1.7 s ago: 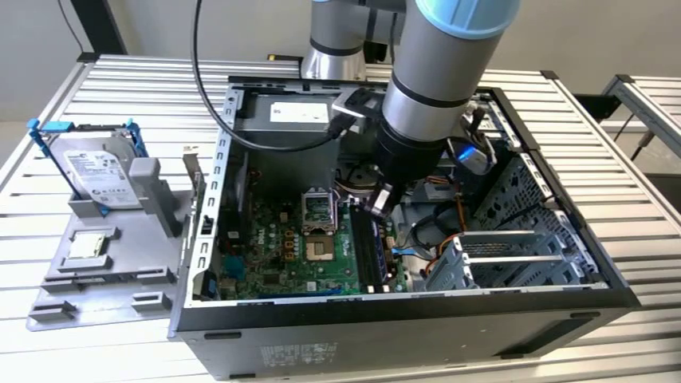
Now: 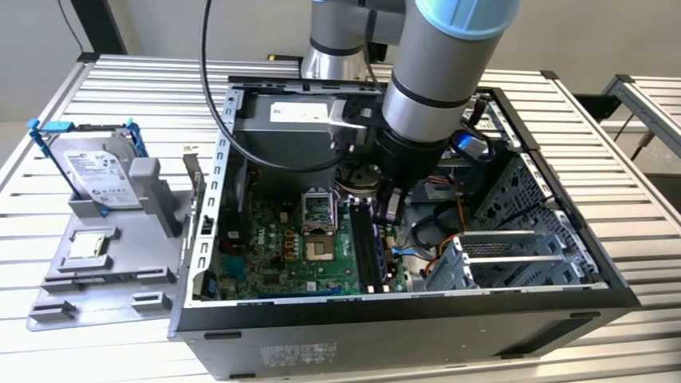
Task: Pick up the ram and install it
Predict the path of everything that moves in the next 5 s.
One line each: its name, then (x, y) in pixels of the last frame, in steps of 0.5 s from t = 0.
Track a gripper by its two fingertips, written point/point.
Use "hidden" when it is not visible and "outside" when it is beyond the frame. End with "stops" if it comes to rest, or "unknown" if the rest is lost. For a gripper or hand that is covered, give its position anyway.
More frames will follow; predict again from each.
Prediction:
black robot gripper: (382, 218)/(390, 222) (385, 221)/(395, 223) (387, 222)/(398, 223) (388, 223)/(400, 224) (389, 226)/(401, 227) (391, 234)/(403, 235) (391, 239)/(404, 240) (390, 242)/(403, 243) (389, 245)/(402, 246) (390, 243)/(402, 244) (393, 238)/(405, 239)

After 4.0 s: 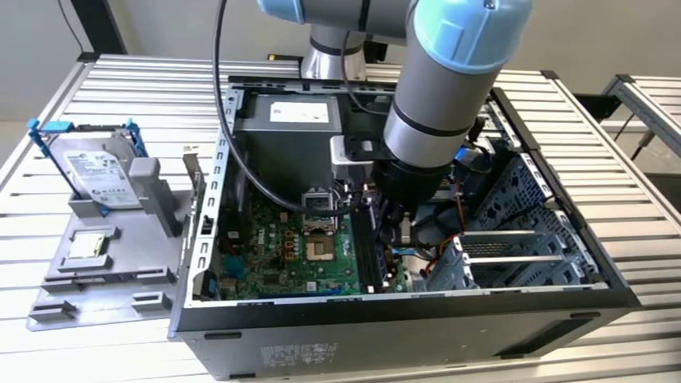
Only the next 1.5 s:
black robot gripper: (389, 245)/(402, 246) (390, 243)/(402, 244) (393, 238)/(405, 239) (396, 231)/(409, 232)

